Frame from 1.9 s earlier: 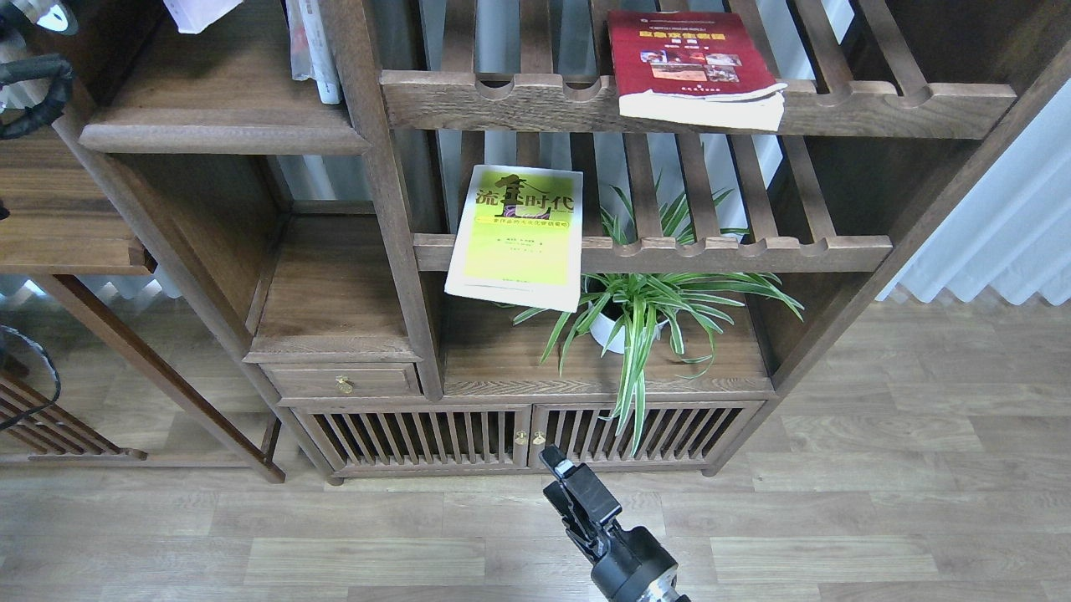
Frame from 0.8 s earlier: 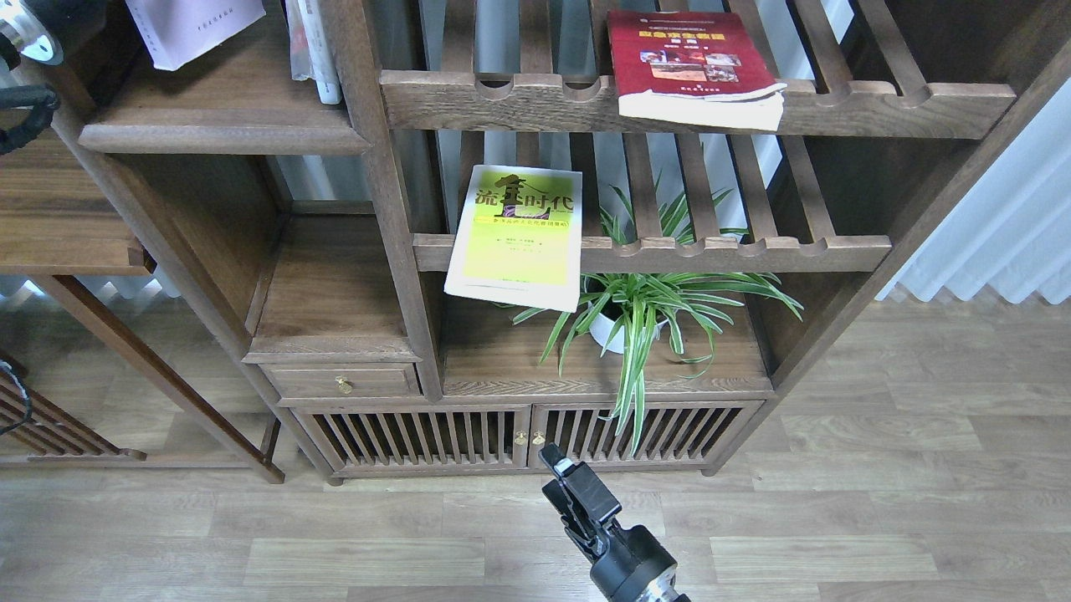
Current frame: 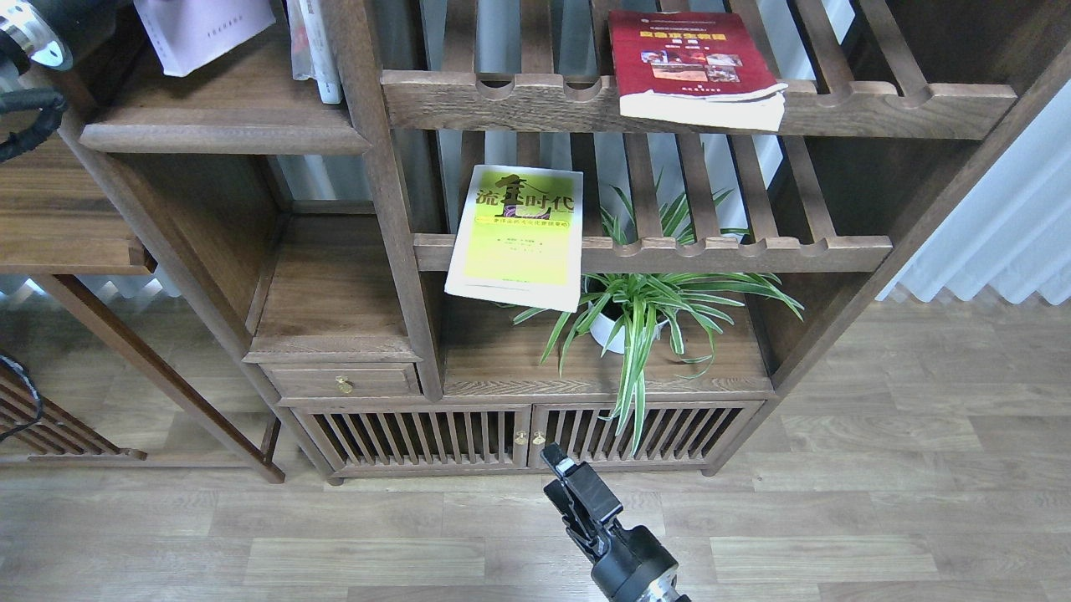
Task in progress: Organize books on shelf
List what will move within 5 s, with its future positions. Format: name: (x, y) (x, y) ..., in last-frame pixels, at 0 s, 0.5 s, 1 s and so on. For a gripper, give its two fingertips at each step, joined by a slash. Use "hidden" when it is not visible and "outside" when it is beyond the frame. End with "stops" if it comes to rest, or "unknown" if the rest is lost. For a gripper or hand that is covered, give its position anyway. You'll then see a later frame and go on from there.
pale lavender book: (203, 25) (206, 24) (218, 33) (228, 39) (246, 42) (265, 43) (288, 41) (311, 38) (285, 39) (253, 40) (255, 40)

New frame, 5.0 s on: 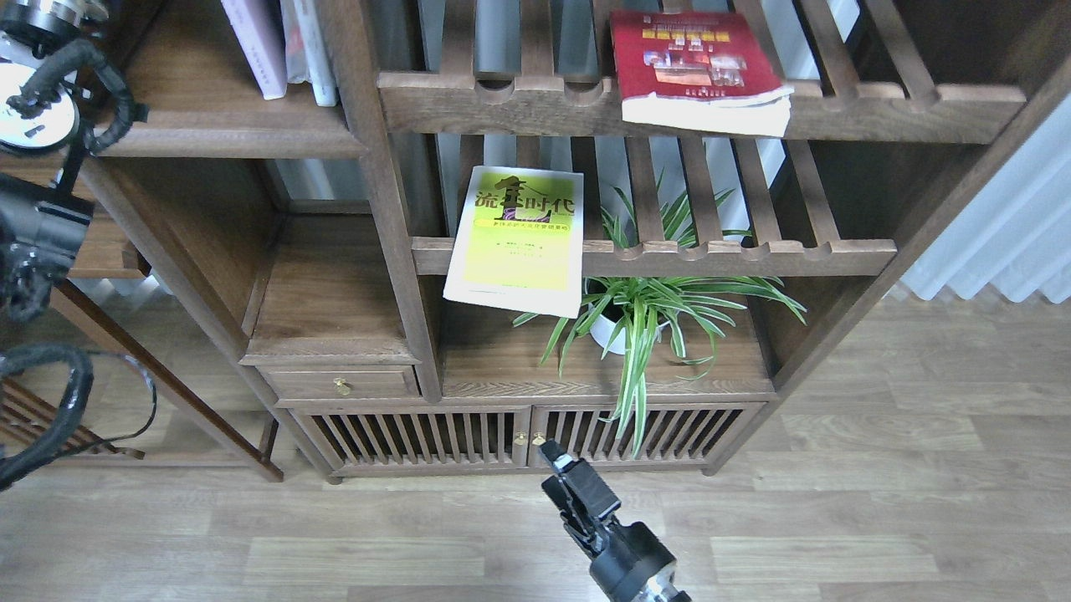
robot's left gripper: outside outside outside outside outside outside/(206, 39) (235, 89)/(311, 145) (272, 215)/(339, 265) (272, 307)/(337, 354) (260, 346)/(323, 390) (246, 367)/(309, 409)
robot's right gripper: (576, 438)/(517, 479) (578, 436)/(519, 476) (579, 435)/(520, 475) (579, 431)/(520, 471) (588, 418)/(527, 453) (609, 412)/(546, 440) (633, 422)/(571, 446) (629, 421)/(568, 446) (624, 393)/(562, 419) (600, 392)/(541, 424) (557, 359)/(499, 402)

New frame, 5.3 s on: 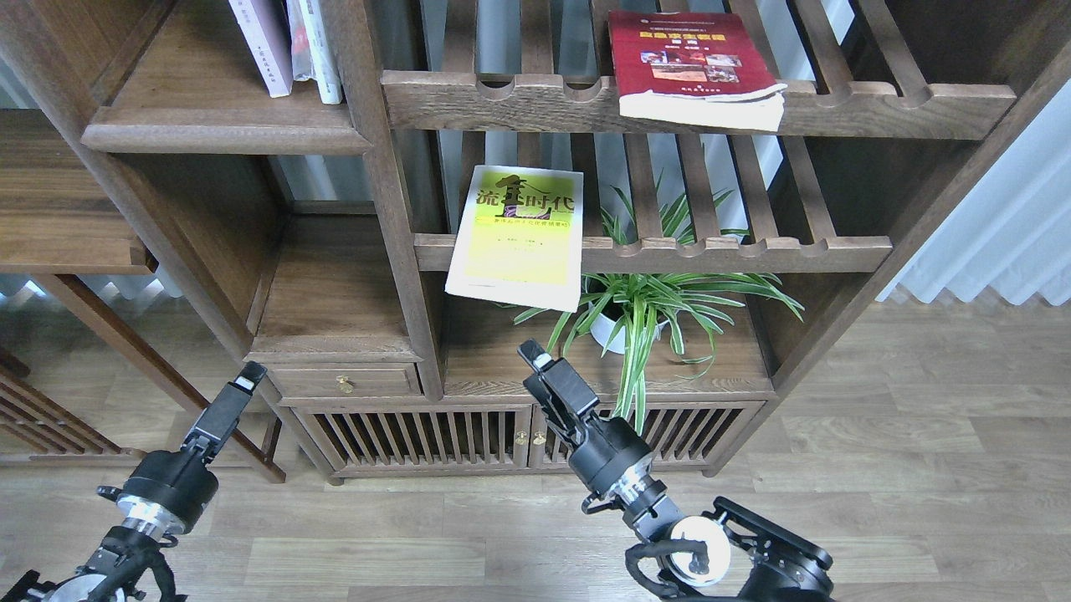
yellow-green book: (517, 236) (517, 236) (517, 236) (517, 236) (517, 236) (517, 236) (517, 236) (517, 236) (501, 243) (481, 251) (481, 334)
robot's left gripper: (224, 361)/(290, 401) (213, 361)/(281, 399) (201, 356)/(271, 392) (194, 357)/(265, 392) (188, 354)/(260, 388) (176, 354)/(250, 387) (167, 352)/(241, 384) (159, 352)/(235, 383) (150, 355)/(227, 385) (146, 367)/(223, 395) (184, 382)/(259, 399)
robot's right gripper: (556, 335)/(497, 377) (552, 303)/(491, 344) (556, 306)/(498, 347) (559, 290)/(503, 332) (563, 281)/(509, 323) (580, 258)/(526, 297) (586, 266)/(540, 300) (575, 259)/(545, 281) (531, 264)/(528, 267) (503, 280)/(499, 283) (512, 365)/(508, 367)

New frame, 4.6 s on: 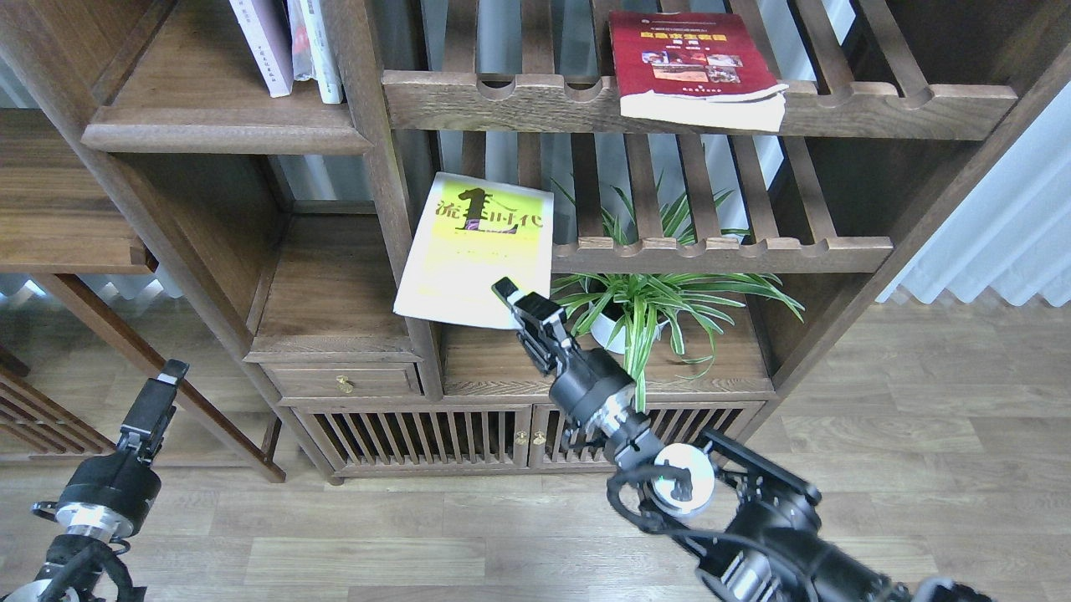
yellow-green book: (479, 252) (481, 348) (474, 401) (469, 411) (469, 411) (470, 411) (473, 422) (475, 440) (468, 447) (422, 440) (337, 418)
robot's left gripper: (146, 369)/(223, 395) (197, 386)/(271, 403) (243, 354)/(309, 370) (321, 357)/(381, 384) (375, 356)/(432, 387) (412, 367)/(466, 400) (420, 389)/(467, 432) (418, 374)/(454, 428) (455, 439)/(457, 442) (465, 447)/(465, 447) (379, 424)/(379, 424)
robot's right gripper: (500, 291)/(497, 293) (512, 382)/(508, 385) (502, 430)/(498, 433) (496, 439)/(492, 442) (496, 439)/(492, 442) (496, 439)/(491, 442) (513, 451)/(509, 455) (504, 464)/(499, 470) (497, 470)/(491, 477) (508, 451)/(467, 495) (578, 399)/(520, 451)

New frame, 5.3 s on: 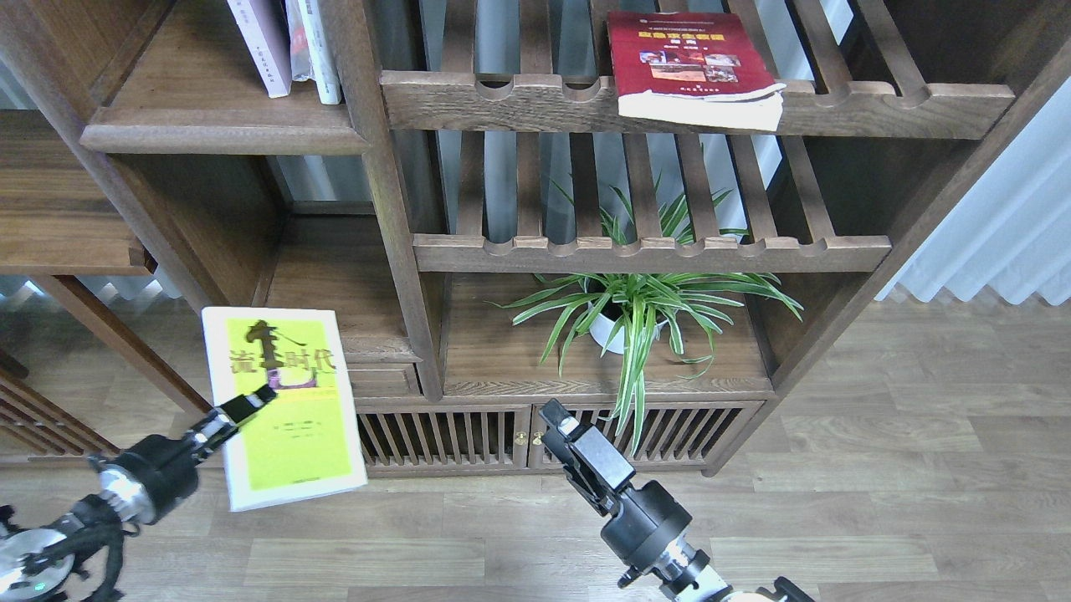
yellow-green book: (284, 405) (278, 408) (277, 399) (248, 366) (206, 343) (169, 276) (180, 212) (200, 134) (220, 79) (203, 53) (211, 30)
robot's left gripper: (265, 397)/(265, 397) (256, 435)/(256, 435) (297, 374)/(297, 374) (241, 360)/(241, 360) (215, 338)/(215, 338) (173, 290)/(173, 290) (162, 192)/(162, 192) (197, 94)/(197, 94) (204, 33)/(204, 33) outside outside
robot's right gripper: (573, 382)/(512, 432) (584, 364)/(521, 411) (601, 358)/(538, 401) (603, 327)/(539, 368) (609, 329)/(549, 366) (613, 334)/(554, 371) stops

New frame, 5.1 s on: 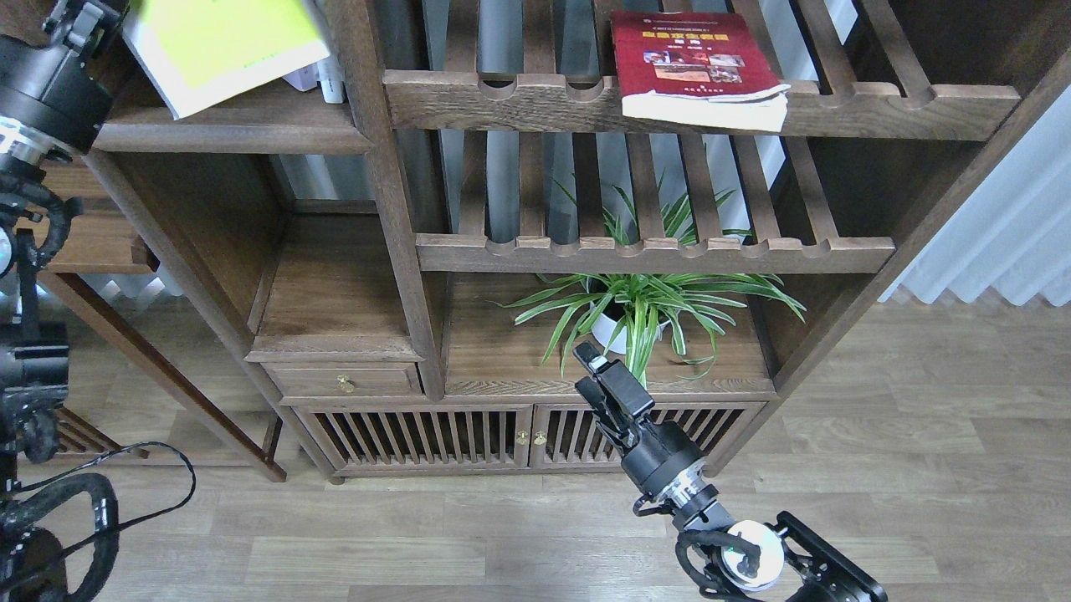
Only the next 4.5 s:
yellow-green book: (214, 25) (206, 25) (192, 22) (201, 17) (212, 11) (219, 20) (218, 25) (220, 25) (226, 27) (231, 37)

